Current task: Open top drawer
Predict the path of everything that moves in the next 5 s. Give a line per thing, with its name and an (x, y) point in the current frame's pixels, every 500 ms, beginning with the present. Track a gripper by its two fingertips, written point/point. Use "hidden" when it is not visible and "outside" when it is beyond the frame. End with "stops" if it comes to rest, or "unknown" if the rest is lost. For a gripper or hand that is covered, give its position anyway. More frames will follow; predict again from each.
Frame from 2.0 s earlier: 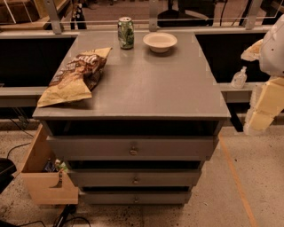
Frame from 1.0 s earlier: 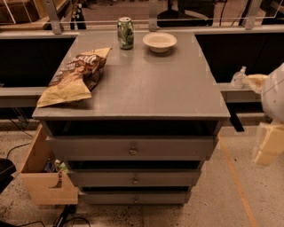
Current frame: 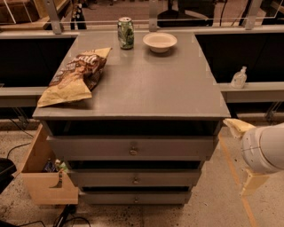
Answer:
robot gripper with yellow fingers: (224, 121)/(242, 195) (213, 128)/(234, 201) (203, 136)/(225, 207) (189, 140)/(214, 206) (183, 140)/(205, 201) (185, 133)/(201, 191) (185, 133)/(196, 182) (185, 134)/(192, 169) (185, 134)/(188, 156) stops

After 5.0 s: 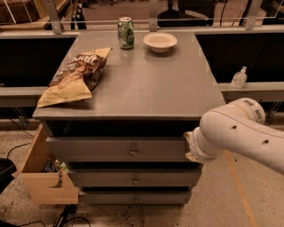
robot gripper with yellow fingers: (185, 134)/(188, 156) (185, 135)/(189, 162) (185, 135)/(190, 168) (185, 135)/(191, 169) (185, 135)/(191, 170) (185, 136)/(191, 168) (185, 137)/(189, 160) (185, 137)/(194, 175) (185, 128)/(200, 185) (184, 129)/(198, 185) (182, 134)/(193, 183)

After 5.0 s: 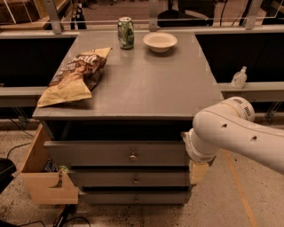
gray top drawer: (133, 146) (133, 147) (133, 148) (132, 150) (132, 153) (132, 156) (132, 161) (131, 163) stops
robot gripper with yellow fingers: (182, 134)/(193, 183) (183, 138)/(188, 169) (183, 142)/(187, 164) (184, 147)/(186, 162) (185, 153)/(188, 168) (185, 158)/(188, 173) (185, 168)/(189, 184) (185, 170)/(189, 185) (186, 171)/(189, 186) (186, 172)/(190, 186) (186, 160)/(189, 166)

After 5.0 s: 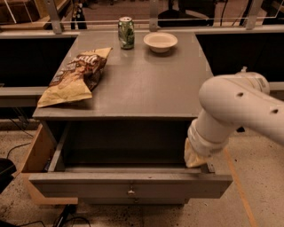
gray top drawer: (131, 164) (131, 164) (131, 164) (131, 164) (131, 164) (131, 164) (131, 164) (131, 164) (131, 170) (131, 177) (130, 182)
robot gripper with yellow fingers: (186, 160)/(189, 166) (190, 141)/(193, 146) (192, 141)/(195, 146) (192, 150)/(194, 156) (189, 160)/(191, 167) (185, 160)/(187, 166) (182, 161)/(184, 166) (181, 165)/(183, 170) (178, 175)/(181, 181) (176, 185)/(179, 192) (177, 197)/(180, 204)

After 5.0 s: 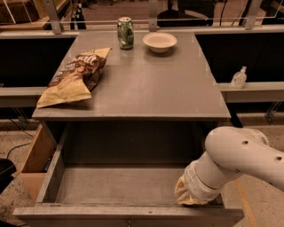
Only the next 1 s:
gray top drawer: (130, 182) (130, 190) (130, 198)
robot gripper with yellow fingers: (177, 197)/(180, 204) (175, 208)/(178, 215) (174, 220)/(177, 225)

